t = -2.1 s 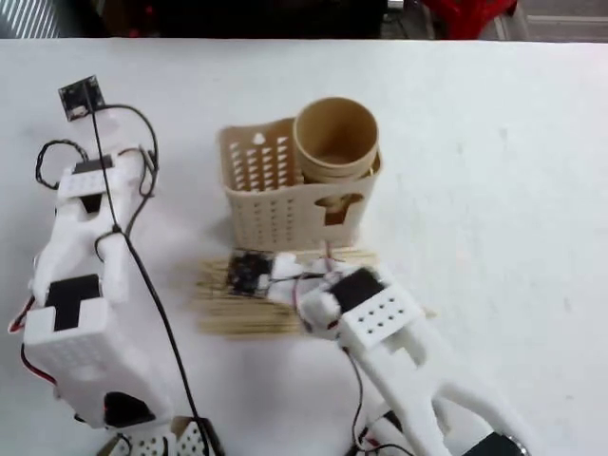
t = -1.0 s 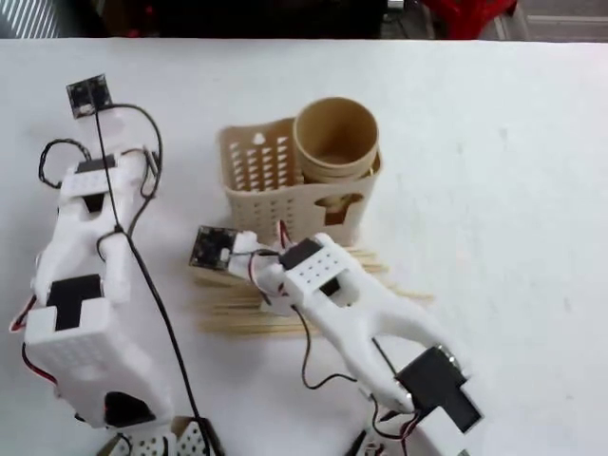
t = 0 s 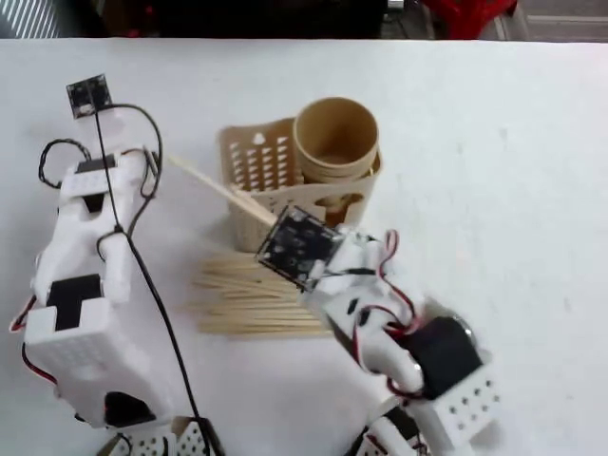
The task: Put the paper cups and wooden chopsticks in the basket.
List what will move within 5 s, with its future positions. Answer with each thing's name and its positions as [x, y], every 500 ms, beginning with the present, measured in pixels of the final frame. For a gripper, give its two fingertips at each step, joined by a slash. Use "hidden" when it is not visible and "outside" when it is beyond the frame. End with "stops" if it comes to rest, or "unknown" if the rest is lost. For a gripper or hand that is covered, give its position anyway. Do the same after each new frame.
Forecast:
wooden chopstick: [270, 219] [239, 98] [228, 65] [231, 91] [237, 134] [241, 168] stops
wooden chopstick: [309, 243] [256, 118] [238, 88] [243, 122] [252, 162] [256, 189] [252, 179] stops
wooden chopstick: [295, 331] [295, 331] [295, 331] [295, 331] [295, 331] [295, 331] [294, 331] [293, 332] [288, 348] [278, 372] [275, 377]
right gripper: [275, 229]/[282, 222] [232, 98]/[241, 93] [225, 78]/[235, 73] [241, 131]/[252, 126] [252, 166]/[271, 155] [264, 209]/[288, 192] [276, 280]/[293, 253] [269, 300]/[283, 276] [269, 298]/[277, 284] [271, 291]/[280, 274] [273, 290]/[281, 275]

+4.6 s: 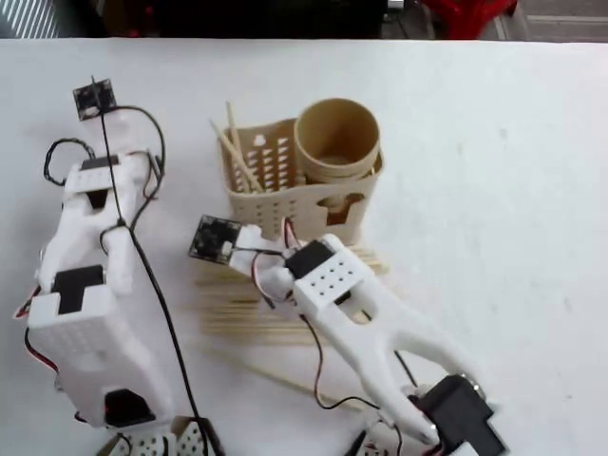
wooden chopstick: [293, 288] [293, 288] [293, 288] [298, 280] [306, 268] [318, 255] hidden hidden hidden [251, 174] [251, 174]
right gripper: [271, 290]/[281, 271] [273, 290]/[281, 276] [276, 291]/[281, 280] [278, 281]/[282, 273] [279, 265]/[284, 257] [260, 204]/[270, 195] [227, 120]/[248, 107] [206, 73]/[234, 55] [234, 170]/[254, 147] [265, 307]/[278, 282] [269, 376]/[279, 353]

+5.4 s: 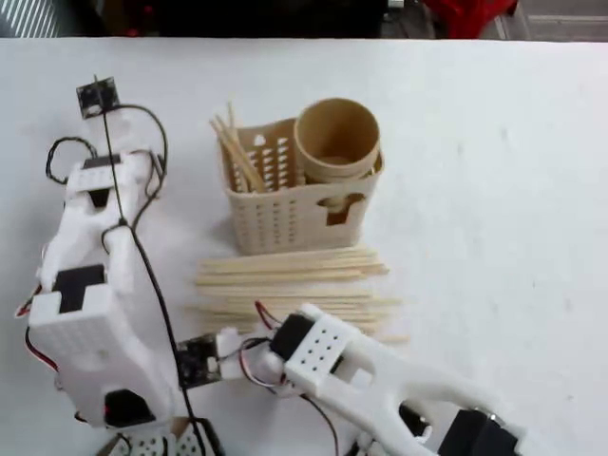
wooden chopstick: [275, 377] [275, 377] [274, 372] [279, 353] [296, 302] [280, 207] [218, 103] hidden hidden [239, 177] [239, 177]
wooden chopstick: [296, 306] [296, 306] [296, 306] [296, 302] [295, 294] stops
wooden chopstick: [296, 327] [296, 327] [296, 327] [296, 321] [298, 314] stops
right gripper: [268, 385]/[276, 363] [261, 383]/[268, 366] [252, 373]/[256, 362] [261, 354]/[265, 346] [277, 302]/[281, 294] [268, 204]/[275, 196] [218, 115]/[227, 109] [215, 107]/[255, 85] [248, 223]/[275, 195] [273, 307]/[284, 280] [277, 301]/[285, 283]

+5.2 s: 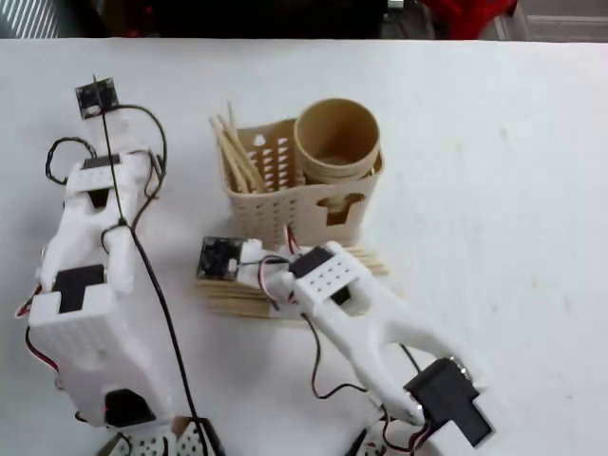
wooden chopstick: [295, 291] [295, 289] [295, 283] [276, 217] [258, 152] [233, 92] hidden [278, 165] stops
right gripper: [279, 299]/[286, 284] [279, 294]/[284, 285] [278, 286]/[283, 277] [254, 201]/[261, 193] [229, 117]/[239, 109] [217, 75]/[228, 69] [228, 107]/[264, 93] [297, 213]/[315, 204] [351, 261]/[360, 257] [372, 264]/[382, 261] [372, 314]/[382, 311]

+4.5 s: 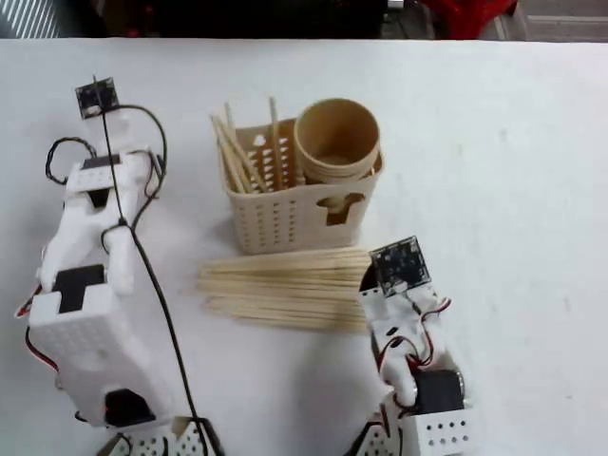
left gripper: [131, 172]/[152, 168] [131, 172]/[152, 168] [131, 172]/[152, 168] [131, 172]/[152, 168] [132, 172]/[153, 168] [132, 172]/[153, 168] [132, 172]/[153, 168] [128, 172]/[149, 168] [111, 174]/[131, 169] stops
right gripper: [372, 264]/[382, 261] [372, 314]/[382, 311] [372, 314]/[382, 311] [372, 314]/[382, 311] [372, 314]/[382, 311] [375, 310]/[386, 306] [392, 285]/[411, 275] [383, 258]/[424, 229] [282, 284]/[305, 254] [279, 336]/[291, 306] [279, 332]/[289, 307]

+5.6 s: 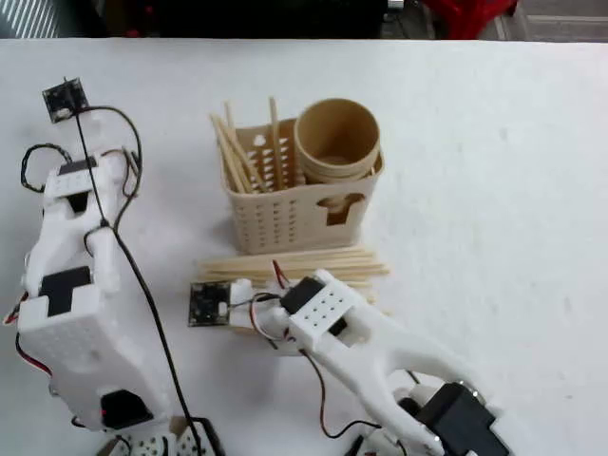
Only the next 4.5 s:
wooden chopstick: [296, 315] [296, 311] [296, 304] [267, 232] [219, 118] [187, 90] hidden hidden [254, 166] [254, 166]
right gripper: [279, 327]/[287, 309] [287, 315]/[291, 306] [289, 308]/[293, 299] [260, 234]/[267, 225] [210, 117]/[222, 108] [180, 91]/[191, 83] [213, 110]/[252, 87] [250, 243]/[273, 216] [279, 349]/[290, 319] [275, 347]/[286, 320]

